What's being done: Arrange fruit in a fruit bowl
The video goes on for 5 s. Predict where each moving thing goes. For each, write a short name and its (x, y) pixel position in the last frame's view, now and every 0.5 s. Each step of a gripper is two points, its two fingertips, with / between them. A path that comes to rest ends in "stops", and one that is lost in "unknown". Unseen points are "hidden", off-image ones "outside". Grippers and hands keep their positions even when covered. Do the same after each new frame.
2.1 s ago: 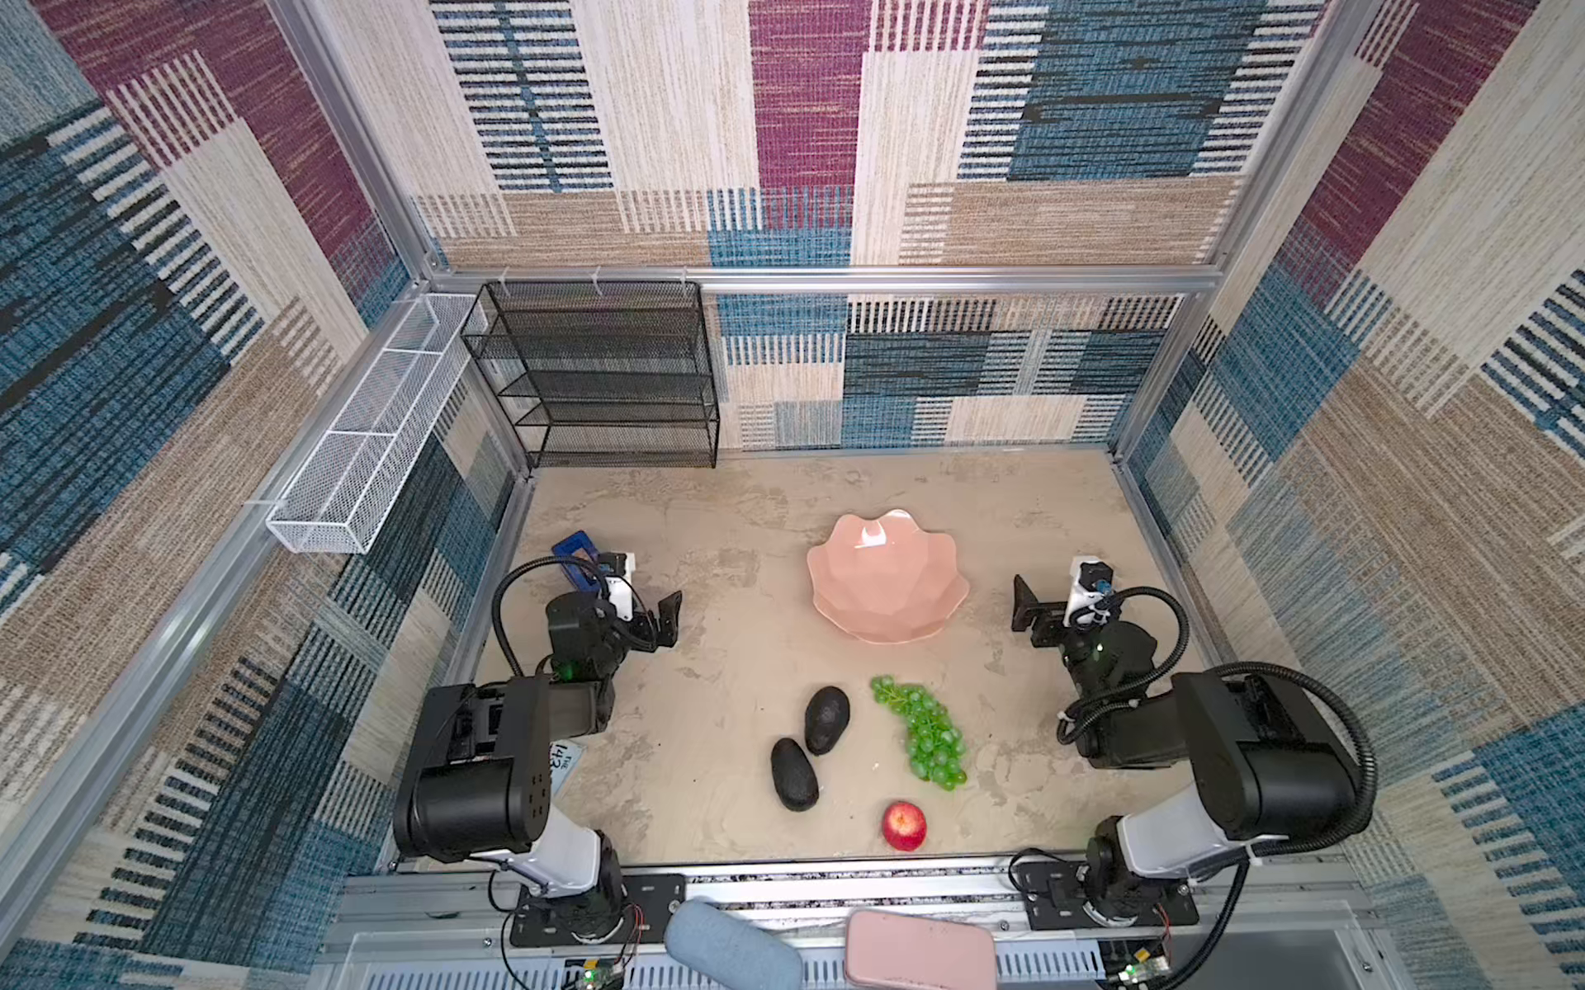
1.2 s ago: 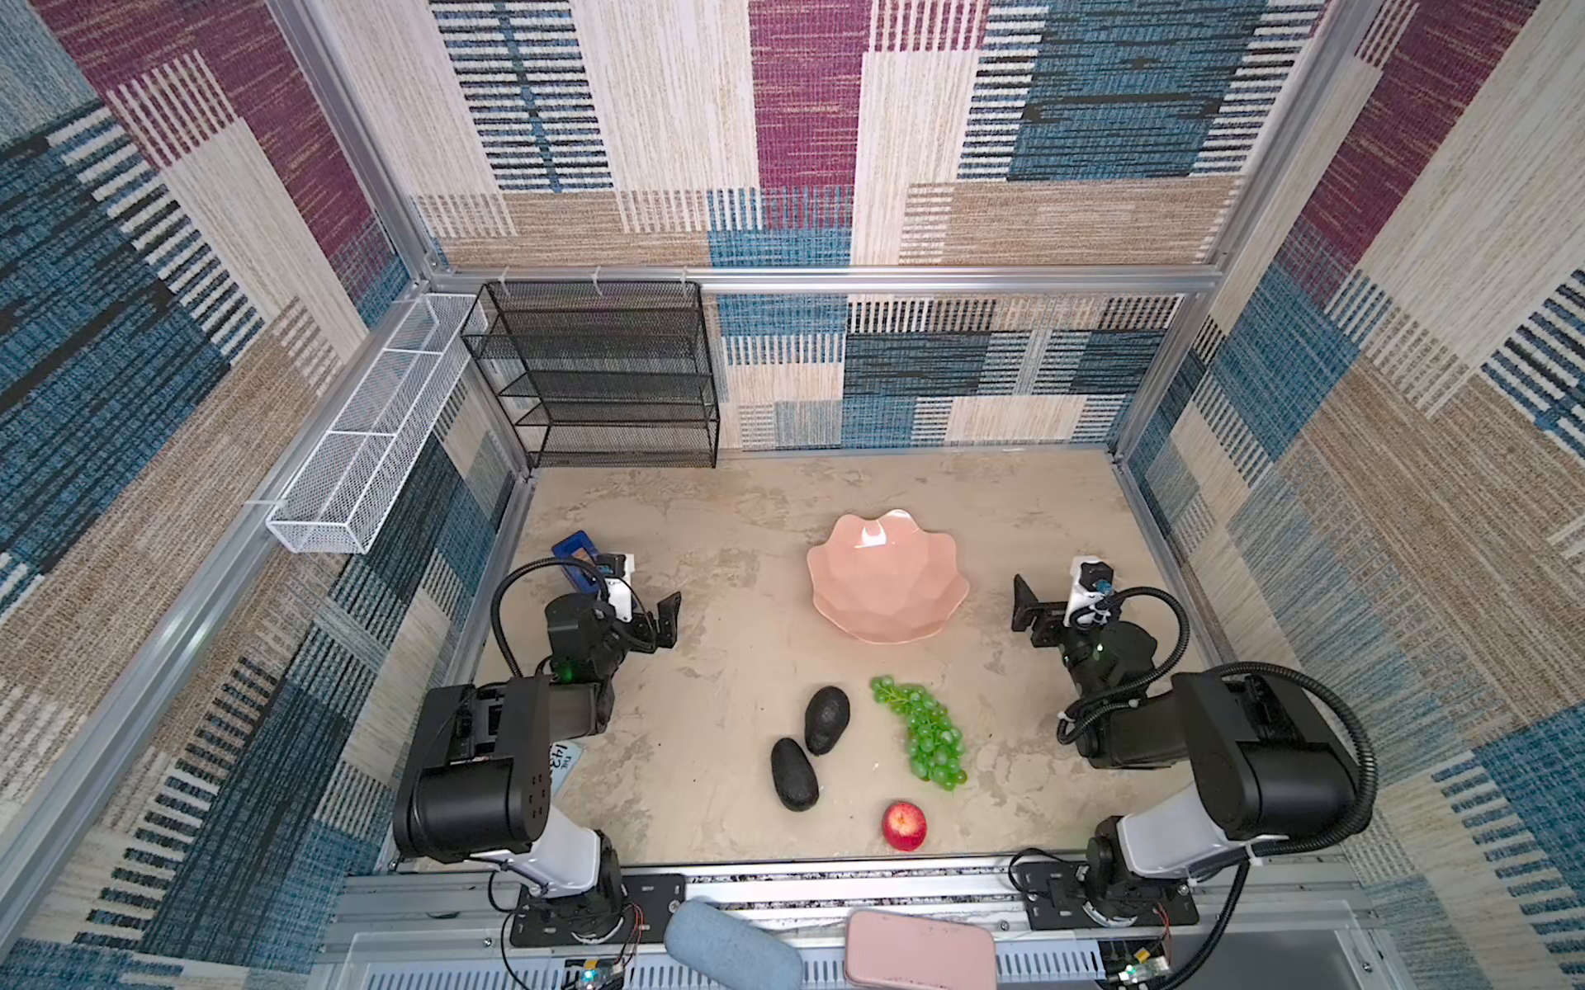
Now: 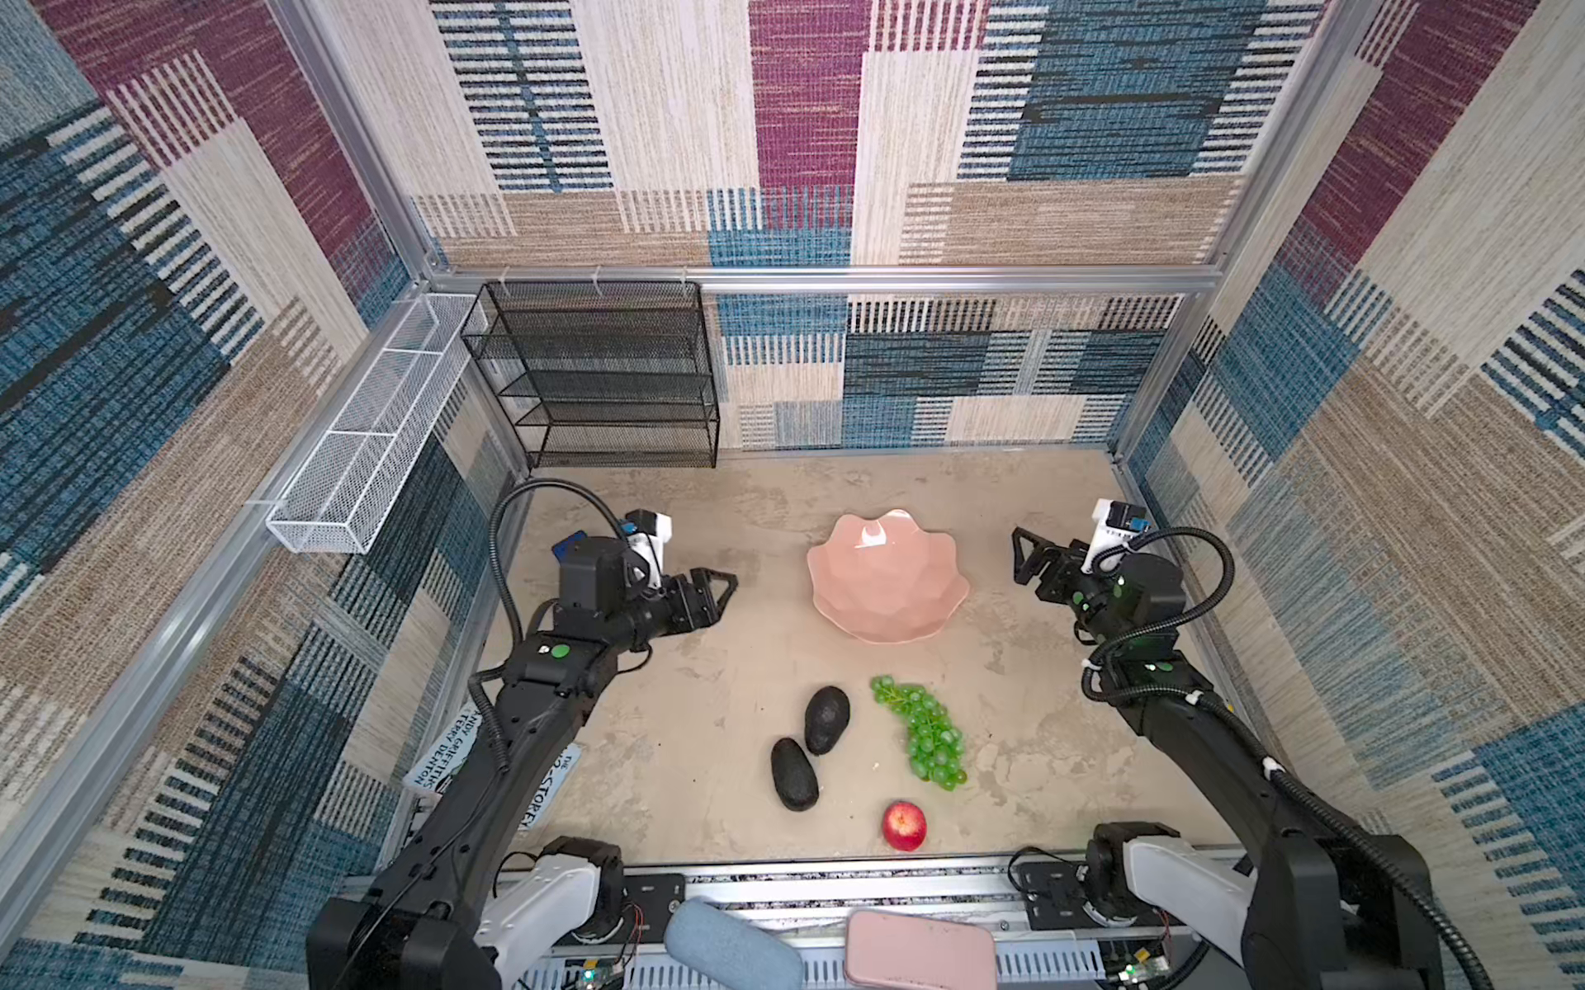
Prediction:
dark avocado: (827, 718) (827, 718) (830, 720) (839, 697) (851, 649) (864, 602) (880, 580) stops
robot's left gripper: (694, 590)/(735, 582) (786, 690)/(834, 705) (811, 709)/(858, 727) (814, 709)/(855, 724) (818, 682)/(852, 694) (848, 587)/(880, 599) (869, 569)/(899, 578) (869, 581)/(899, 590) (857, 573)/(900, 580) (782, 517)/(836, 521) (664, 545)/(729, 538)
robot's right gripper: (1016, 531)/(1070, 543) (996, 537)/(1048, 546) (995, 539)/(1046, 548) (994, 540)/(1046, 548) (994, 543)/(1046, 551) (999, 540)/(1052, 548) (1000, 544)/(1052, 552) (999, 546)/(1051, 554) (996, 543)/(1049, 550) (904, 635)/(948, 627) (856, 784)/(902, 768)

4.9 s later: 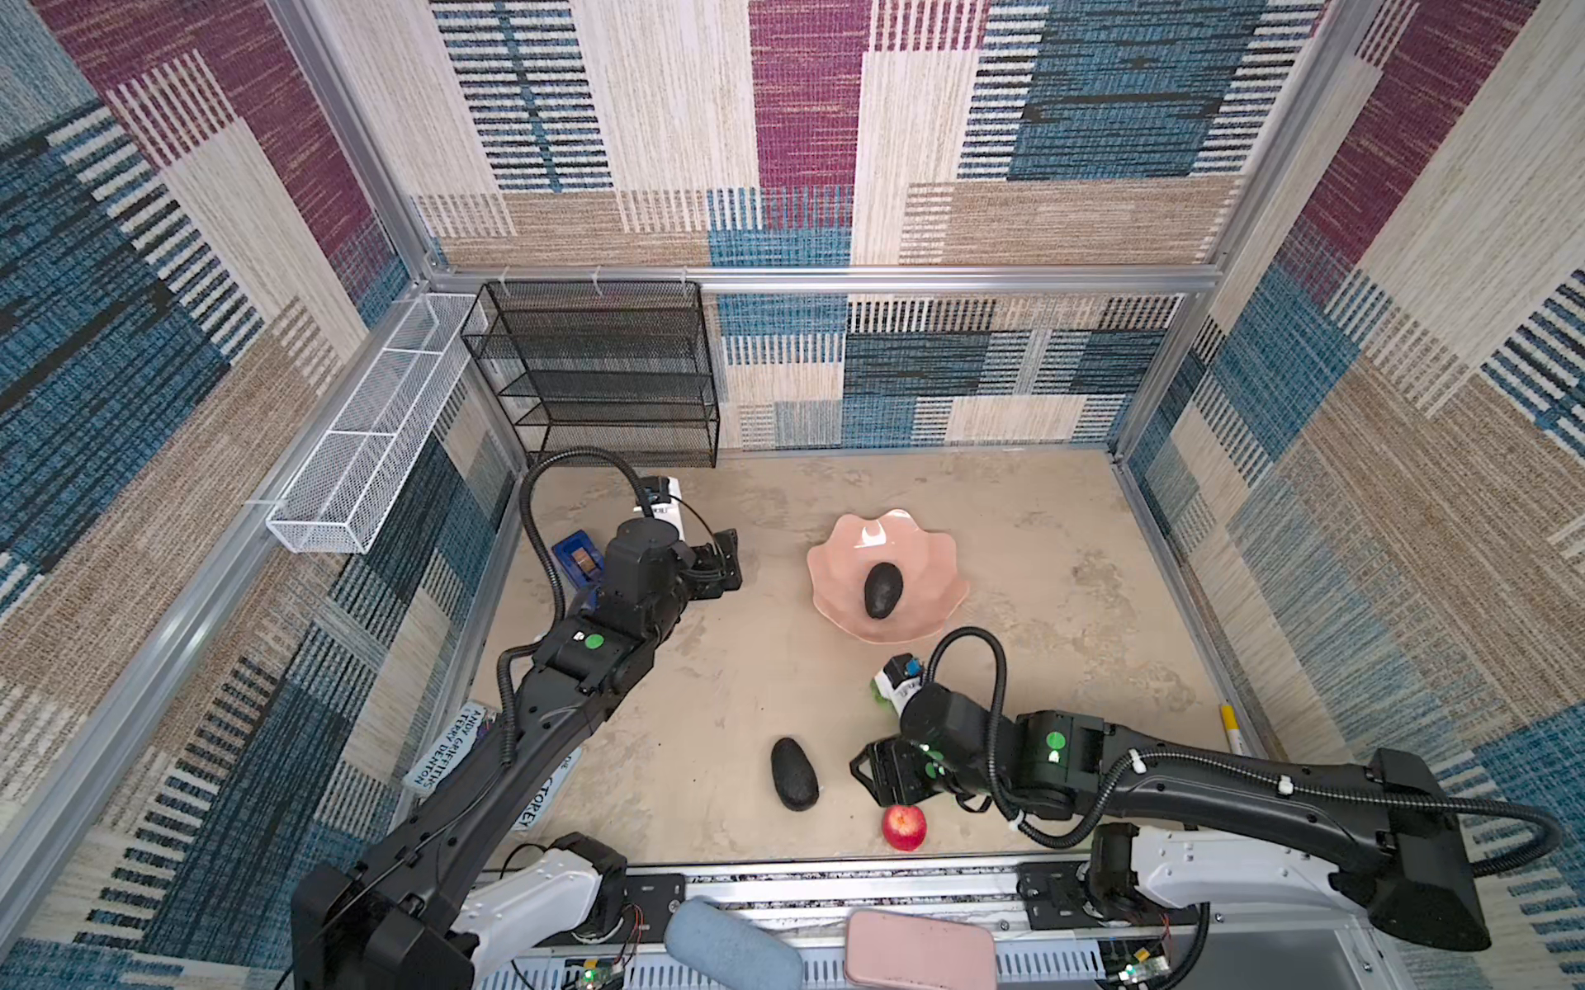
dark avocado: (795, 772) (795, 772) (795, 772) (795, 772) (795, 772) (795, 772) (795, 772) (795, 772) (795, 773) (798, 769) (806, 720)
red apple: (904, 824) hidden (889, 807) (917, 687) (945, 570) hidden hidden (909, 572) stops
robot's left gripper: (671, 541)/(735, 535) (650, 560)/(714, 551) (642, 566)/(706, 554) (645, 579)/(707, 567) (663, 610)/(717, 599) (687, 648)/(736, 640) (716, 688)/(762, 683) (747, 741)/(795, 742) (766, 764)/(817, 770) (775, 765)/(818, 771) (788, 708)/(826, 716)
robot's right gripper: (852, 769)/(898, 752) (873, 830)/(922, 818) (877, 825)/(911, 818) (895, 676)/(929, 676) (932, 562)/(964, 561) (914, 559)/(943, 556) (907, 574)/(940, 571) (904, 536)/(959, 533) (928, 542)/(987, 538) stops

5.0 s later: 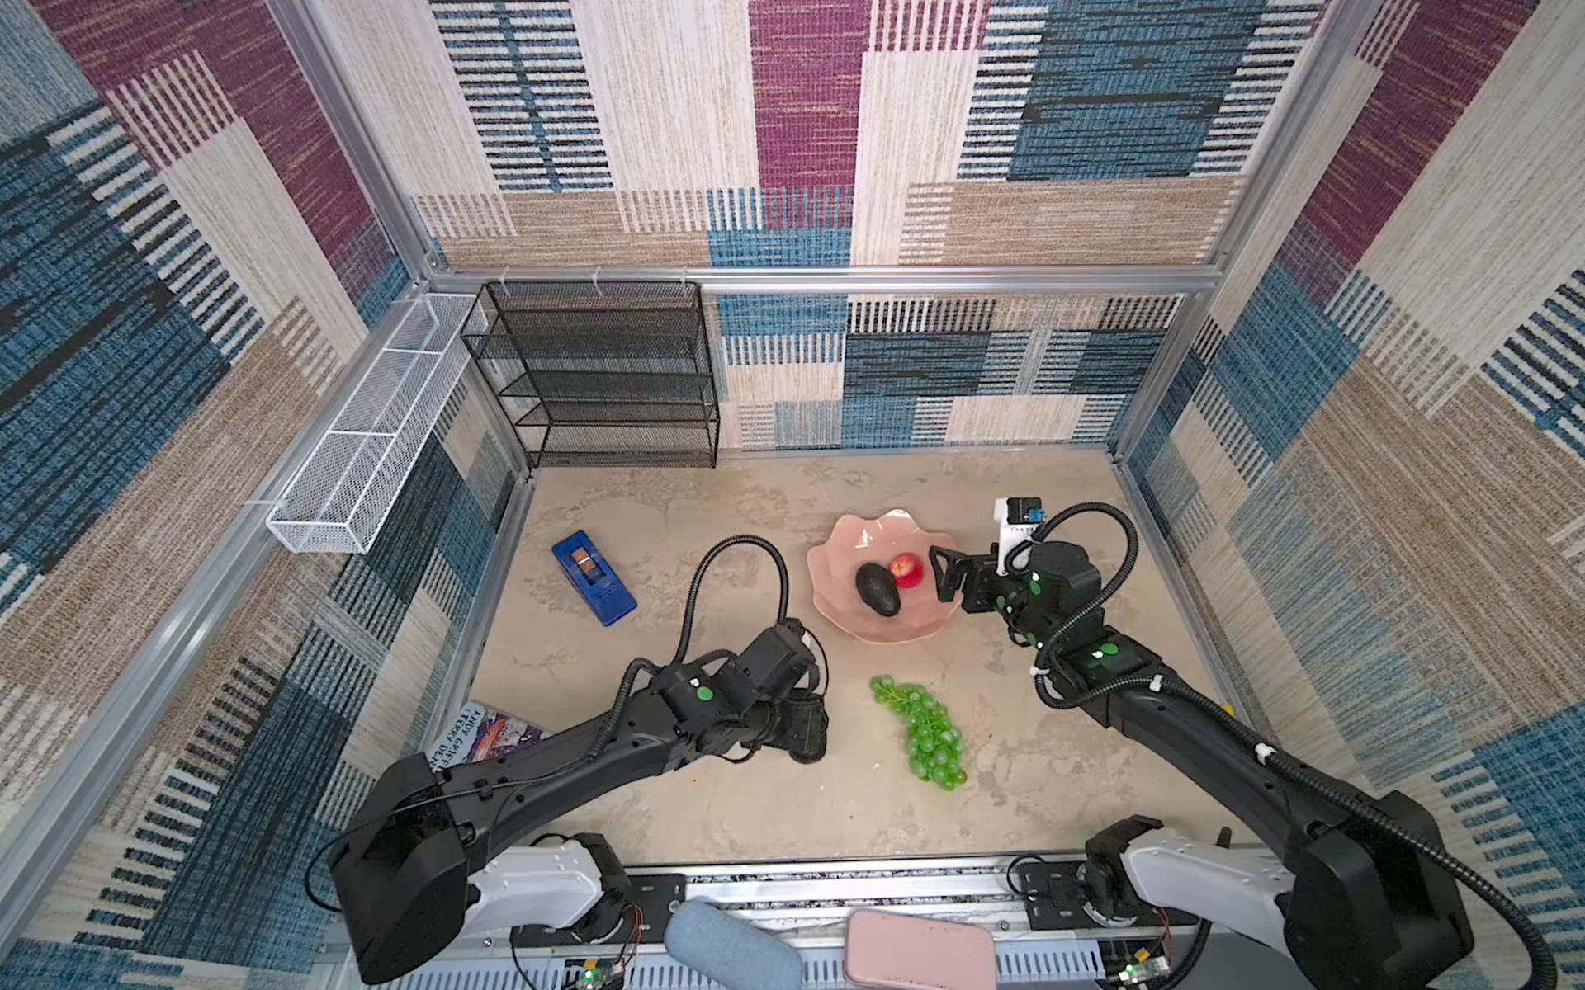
dark avocado: (805, 728) (825, 609) (849, 591) stops
green grape bunch: (924, 730) (924, 730) (924, 730) (924, 730) (924, 730) (924, 730) (920, 734) (917, 737) (912, 717) (924, 635) (933, 570)
robot's left gripper: (787, 716)/(825, 723) (807, 599)/(843, 605) (832, 581)/(866, 586) (840, 583)/(873, 587) (837, 572)/(881, 576) (799, 538)/(850, 541) (706, 551)/(768, 550) (681, 565)/(745, 561) (669, 576)/(733, 571) (647, 581)/(713, 573) (638, 591)/(706, 583)
robot's right gripper: (932, 550)/(991, 547) (938, 550)/(997, 548) (943, 559)/(1002, 557) (946, 568)/(1005, 563) (935, 614)/(988, 606) (896, 698)/(945, 685) (884, 748)/(939, 737) (896, 739)/(932, 734) (898, 724)/(918, 721) (921, 619)/(942, 618) (921, 532)/(942, 531)

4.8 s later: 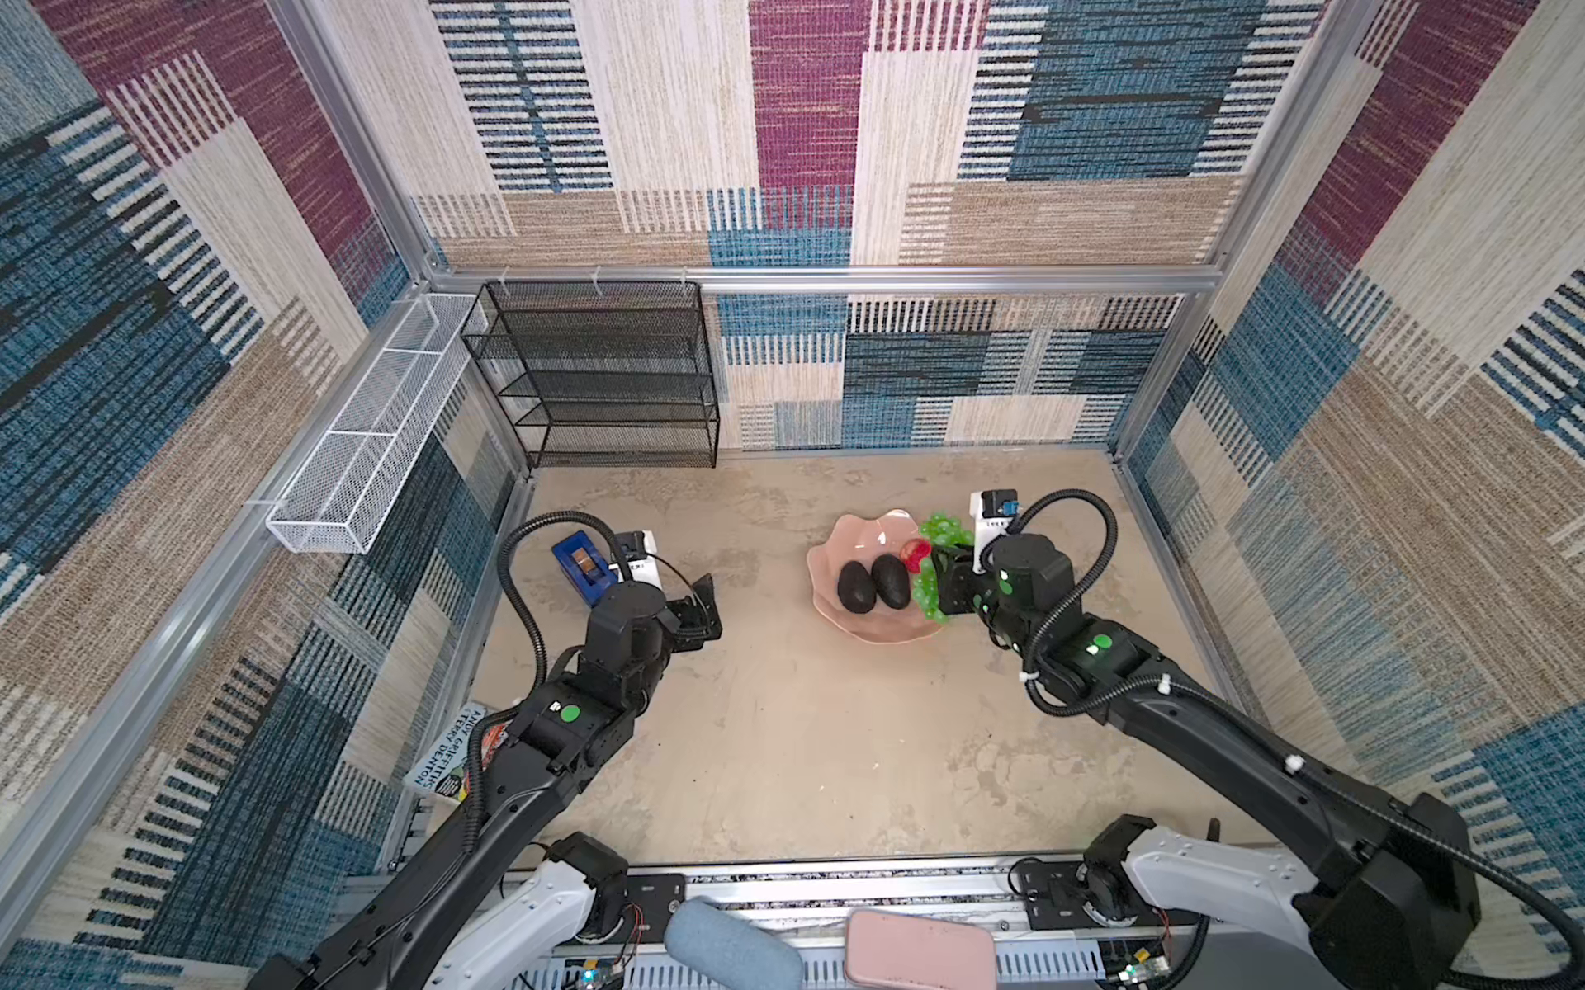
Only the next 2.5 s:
robot's left gripper: (642, 588)/(709, 579) (630, 589)/(699, 583) (591, 597)/(662, 590) (578, 624)/(643, 614) (583, 598)/(646, 589) (583, 600)/(645, 591)
robot's right gripper: (934, 550)/(956, 549) (910, 537)/(932, 535) (899, 532)/(958, 528) (1025, 565)/(1094, 575) (1024, 592)/(1091, 596) (1022, 581)/(1089, 583)

